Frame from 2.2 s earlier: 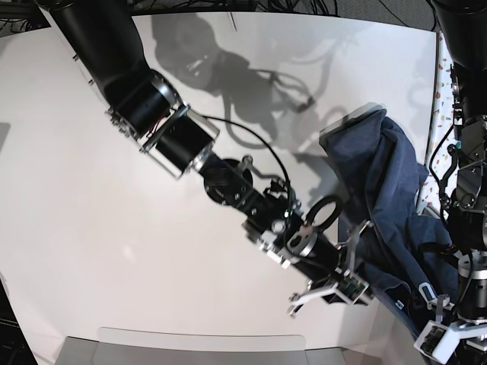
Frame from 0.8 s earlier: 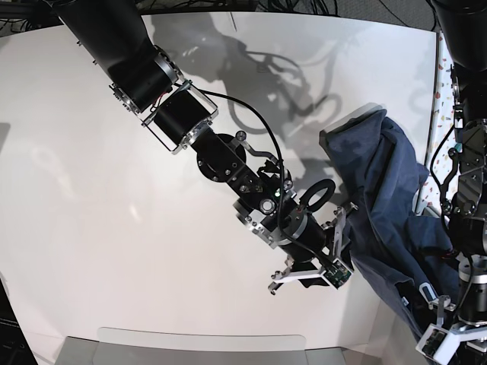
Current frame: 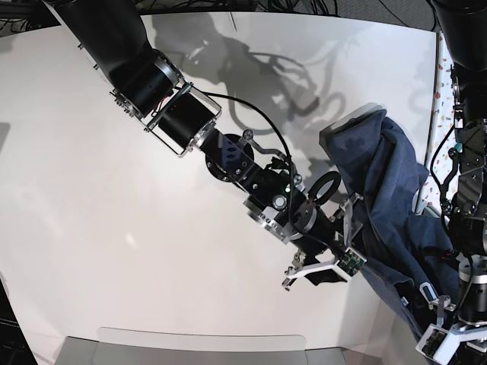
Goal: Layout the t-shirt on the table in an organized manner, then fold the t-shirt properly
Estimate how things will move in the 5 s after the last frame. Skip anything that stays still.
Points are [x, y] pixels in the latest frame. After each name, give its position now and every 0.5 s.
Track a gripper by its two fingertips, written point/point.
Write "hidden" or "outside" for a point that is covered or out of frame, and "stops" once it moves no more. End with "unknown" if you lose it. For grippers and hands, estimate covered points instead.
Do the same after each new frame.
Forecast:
navy blue t-shirt: [396, 219] [396, 219] [396, 219] [395, 219] [394, 219] [393, 220] [392, 222] stops
robot's right gripper: [353, 251]/[337, 269] [350, 256]/[333, 274] [374, 227]/[359, 247] [366, 252]/[340, 280] [354, 255]/[329, 282] [351, 251]/[328, 277] [354, 257]/[331, 283] [352, 259]/[328, 286] [348, 276]/[333, 290] [371, 265]/[354, 285] [379, 262]/[361, 282]

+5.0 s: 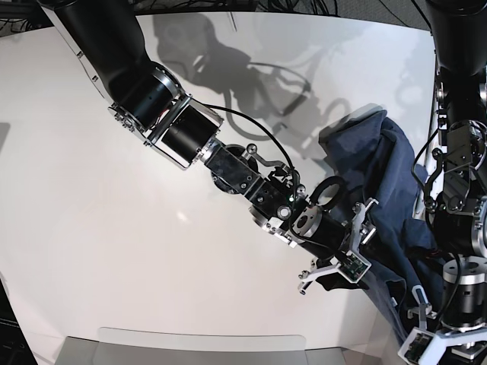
navy blue t-shirt: [390, 222] [389, 222] [380, 235] [370, 268] [383, 295] [404, 290] [394, 281] [350, 263] [302, 237] [260, 219] [234, 210]
robot's left gripper: outside outside [451, 343]/[450, 343] [472, 314]/[471, 314] outside outside outside [381, 325]/[380, 324] [303, 225]/[302, 224] [167, 93]/[166, 92] [139, 106]/[139, 105]
robot's right gripper: [379, 262]/[361, 282] [367, 260]/[367, 261] [322, 323]/[321, 324] outside outside outside outside outside [195, 274]/[194, 274] [125, 263]/[125, 263] [109, 235]/[103, 235]

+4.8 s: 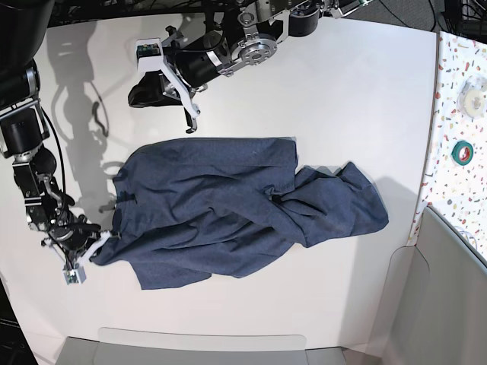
navy blue t-shirt: [234, 209] [234, 212] [241, 214] [243, 214] [243, 212] [243, 210] [241, 210] [240, 209] [237, 209] stops
robot's left gripper: [133, 98]/[132, 97] [161, 122]/[161, 122] [209, 156]/[209, 155] [226, 139]/[225, 139] [236, 142]/[235, 141] [235, 141]/[235, 140] [235, 140]/[234, 139] [239, 137]/[238, 136] [240, 133]/[240, 132] [241, 126]/[241, 126] [246, 130]/[245, 129]
robot's right gripper: [101, 253]/[101, 253] [113, 255]/[81, 256] [188, 266]/[149, 273] [108, 265]/[70, 271] [110, 275]/[65, 279] [108, 232]/[69, 257] [93, 186]/[82, 230] [82, 194]/[71, 239] [143, 222]/[106, 237] [159, 269]/[159, 269] [150, 228]/[150, 228]

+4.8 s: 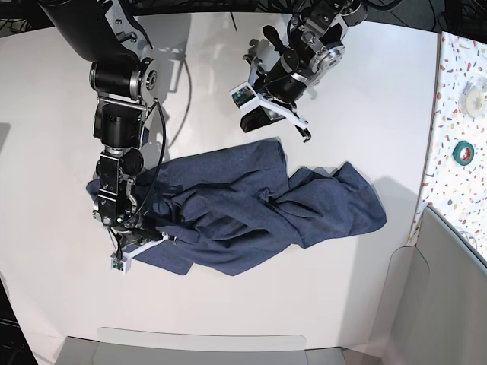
navy blue t-shirt: [236, 209] [233, 209] [233, 208] [234, 209] [221, 209] [196, 213] [189, 208] [183, 204] [176, 199] [169, 186] [167, 185]
robot's left gripper: [246, 130]/[245, 130] [250, 108]/[250, 108] [254, 80]/[253, 79] [254, 80]/[254, 79] [270, 83]/[269, 82] [267, 74]/[267, 73] [283, 138]/[282, 138] [289, 151]/[288, 150] [294, 139]/[293, 139] [292, 143]/[292, 142] [304, 208]/[303, 208]
robot's right gripper: [149, 235]/[149, 235] [120, 234]/[120, 234] [108, 302]/[108, 302] [146, 238]/[146, 238] [110, 231]/[110, 231] [88, 292]/[88, 292] [130, 256]/[130, 256] [129, 171]/[129, 171] [131, 114]/[131, 114] [99, 85]/[99, 85] [122, 131]/[122, 131]

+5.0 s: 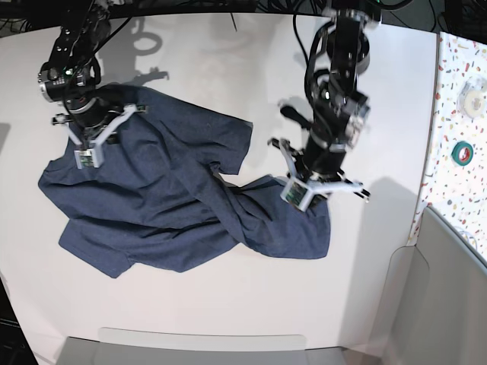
navy blue t-shirt: [169, 186] [145, 172] [126, 161] [126, 161] [126, 161] [128, 159] [132, 156] [135, 153] [138, 151] [142, 149] [142, 148]
robot's left gripper: [301, 204]/[300, 204] [324, 200]/[323, 200] [329, 189]/[322, 187] [316, 210]/[301, 209] [279, 207]/[268, 211] [258, 202]/[254, 203] [271, 225]/[271, 225] [297, 157]/[297, 156] [298, 92]/[295, 89] [329, 98]/[321, 89] [274, 104]/[274, 104]
robot's right gripper: [116, 132]/[116, 132] [108, 103]/[108, 103] [48, 101]/[48, 101] [54, 101]/[54, 101] [59, 99]/[59, 99] [58, 99]/[58, 99] [56, 107]/[56, 107] [53, 112]/[53, 112] [48, 119]/[48, 119] [47, 125]/[47, 125] [75, 137]/[75, 137]

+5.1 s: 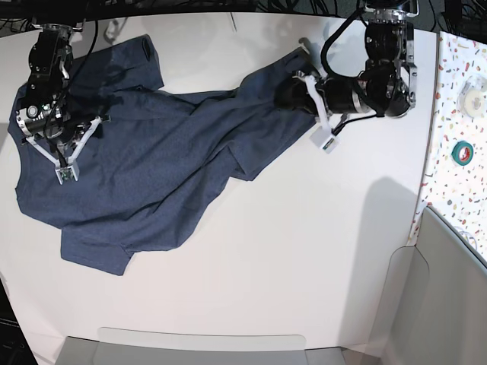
robot's left gripper: [277, 99]/[277, 98] [313, 101]/[312, 101] [375, 123]/[375, 123] [291, 111]/[291, 111] [321, 115]/[320, 115] [380, 121]/[379, 121] [292, 100]/[291, 100] [330, 100]/[330, 100] [384, 111]/[384, 111] [367, 144]/[366, 144] [358, 137]/[353, 136]
robot's right gripper: [79, 136]/[79, 136] [81, 116]/[81, 116] [81, 115]/[81, 115] [82, 115]/[82, 115] [81, 115]/[81, 115] [77, 116]/[77, 116] [78, 116]/[78, 116] [79, 116]/[79, 116] [78, 114]/[78, 114] [109, 181]/[109, 181] [189, 190]/[168, 190]

